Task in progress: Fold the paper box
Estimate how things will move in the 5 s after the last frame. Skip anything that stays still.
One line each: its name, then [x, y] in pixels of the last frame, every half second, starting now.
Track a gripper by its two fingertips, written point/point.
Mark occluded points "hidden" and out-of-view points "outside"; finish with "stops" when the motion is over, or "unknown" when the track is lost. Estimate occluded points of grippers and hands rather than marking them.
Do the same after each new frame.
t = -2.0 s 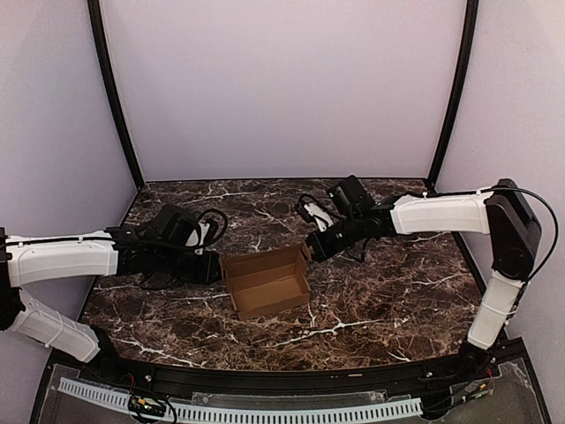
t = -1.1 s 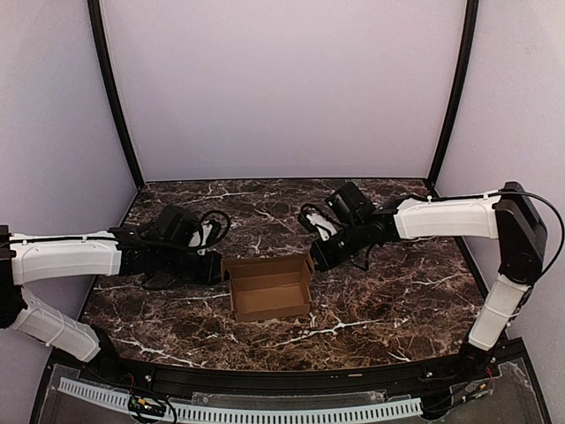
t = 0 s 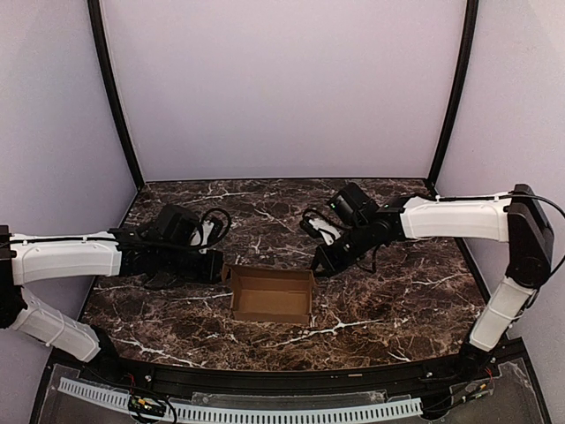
brown cardboard box: [272, 294] [272, 295] [272, 295] [270, 294] [265, 287] [262, 284] [260, 284] [260, 284] [261, 284] [268, 280] [273, 275]
robot's left gripper: [232, 274]/[232, 274] [233, 274]/[233, 274] [232, 274]/[232, 274] [233, 277]/[233, 277] [235, 281]/[235, 281] [235, 281]/[235, 281] [209, 272]/[217, 274] [196, 259]/[207, 261] [222, 283]/[222, 283] [229, 299]/[229, 299] [231, 300]/[231, 300]
robot's right gripper: [310, 275]/[310, 275] [316, 277]/[317, 277] [324, 282]/[324, 282] [313, 286]/[313, 286] [306, 283]/[306, 283] [301, 283]/[301, 283] [311, 287]/[311, 287] [322, 310]/[323, 310] [311, 311]/[311, 311] [306, 310]/[306, 310] [319, 299]/[319, 299]

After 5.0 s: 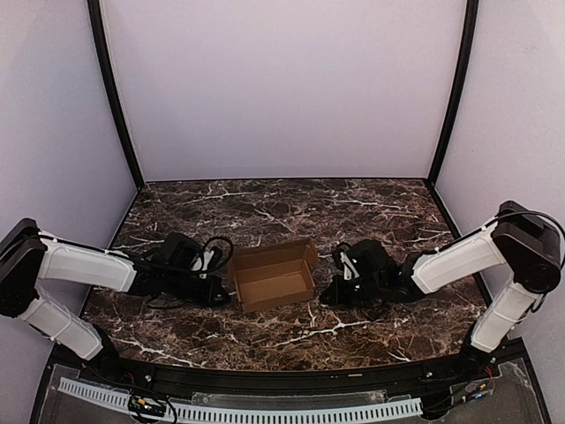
brown cardboard box: [273, 275] [273, 275] [273, 275] [274, 276] [273, 276] [272, 280] [272, 284] [272, 285] [273, 287] [274, 293] [275, 294]
robot's left gripper: [230, 299]/[230, 299] [215, 279]/[217, 279] [225, 268]/[225, 268] [232, 271]/[232, 271] [234, 271]/[234, 271] [229, 287]/[229, 287] [220, 290]/[220, 290] [225, 240]/[225, 240] [238, 266]/[238, 266] [233, 296]/[233, 296] [231, 271]/[231, 271]
robot's right gripper: [321, 298]/[321, 298] [328, 258]/[328, 258] [320, 247]/[320, 247] [311, 260]/[312, 260] [307, 260]/[307, 260] [309, 272]/[309, 272] [319, 283]/[319, 283] [309, 238]/[309, 238] [300, 262]/[300, 262] [305, 289]/[305, 289] [311, 278]/[313, 278]

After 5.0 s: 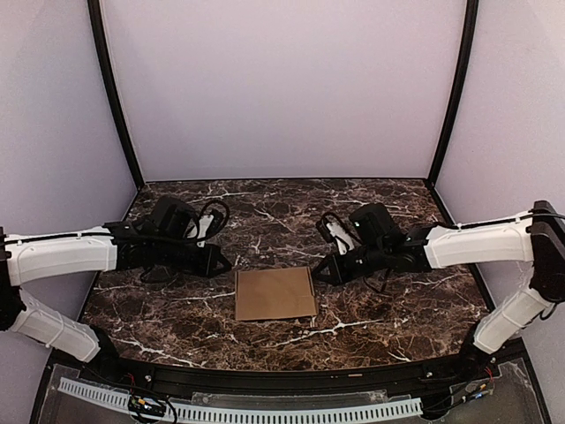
robot's left gripper: [231, 268]/[231, 268] [224, 297]/[238, 298] [227, 314]/[240, 314] [236, 313]/[244, 312] [232, 305]/[242, 305] [243, 262]/[256, 266] [253, 276]/[261, 279] [254, 279]/[261, 282] stops
robot's right gripper: [312, 277]/[314, 276] [317, 293]/[329, 289] [311, 312]/[324, 308] [308, 314]/[318, 312] [307, 312]/[316, 310] [307, 308]/[316, 306] [305, 303]/[314, 300] [304, 301]/[312, 299] [304, 301]/[310, 300] stops

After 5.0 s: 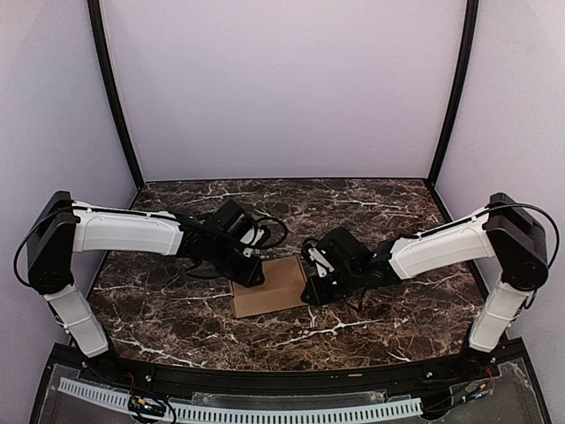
brown cardboard box: [269, 286] [270, 286] [270, 286] [269, 285] [269, 287] [269, 287] [269, 287] [269, 287] [269, 287] [273, 286] [282, 290]
robot's left gripper: [257, 280]/[263, 282] [258, 280]/[264, 282] [258, 280]/[264, 282] [258, 280]/[264, 282] [257, 280]/[264, 283] [233, 263]/[255, 272] [203, 287]/[233, 297] [219, 279]/[243, 279] [227, 284]/[242, 281] [232, 286]/[239, 284] [240, 290]/[245, 289]
robot's right gripper: [303, 298]/[309, 296] [304, 297]/[311, 295] [306, 295]/[311, 294] [305, 294]/[310, 293] [305, 289]/[315, 286] [312, 283]/[331, 273] [308, 270]/[326, 260] [296, 272]/[309, 266] [295, 272]/[301, 270] [299, 271]/[303, 270] [310, 274]/[313, 273]

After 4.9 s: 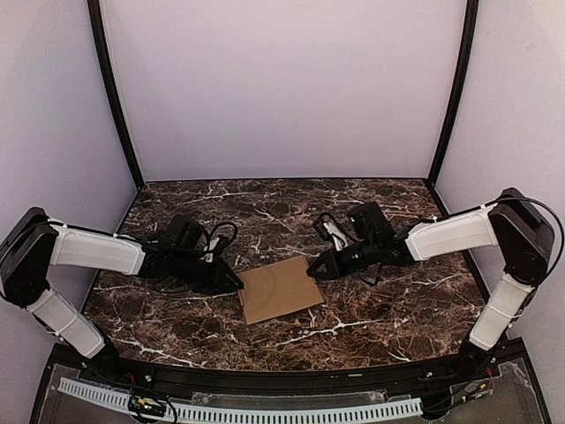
brown cardboard box: [279, 290] [294, 294] [302, 296] [302, 291] [304, 278] [304, 267] stops
robot's left gripper: [238, 288]/[243, 286] [254, 288]/[259, 287] [258, 281]/[266, 280] [260, 277]/[270, 276] [264, 269]/[274, 267] [262, 253]/[272, 250] [272, 245]/[274, 244] [279, 265]/[279, 265] [276, 264]/[282, 264] [251, 280]/[266, 279] [261, 285]/[275, 283]
robot's right gripper: [307, 274]/[311, 273] [329, 284]/[334, 283] [344, 282]/[355, 277] [336, 278]/[346, 273] [337, 258]/[344, 257] [331, 240]/[338, 240] [323, 237]/[325, 237] [321, 263]/[321, 263] stops

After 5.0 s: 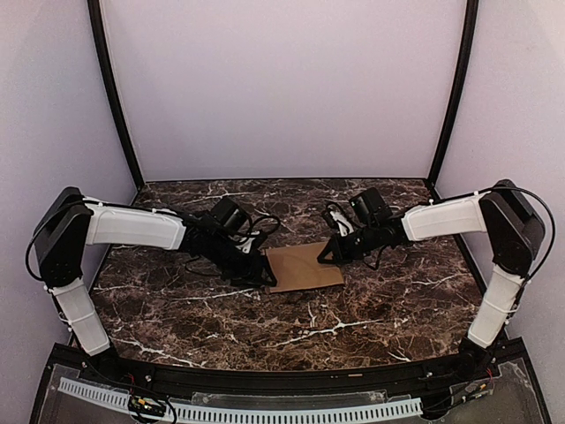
robot's left gripper: [260, 285]/[275, 283] [266, 290]/[278, 287] [270, 287]/[279, 284] [265, 290]/[275, 287] [265, 288]/[274, 286] [267, 286]/[275, 285] [267, 288]/[275, 286] [267, 287]/[273, 287] [264, 284]/[270, 284] [258, 286]/[265, 286] [249, 280]/[258, 282]

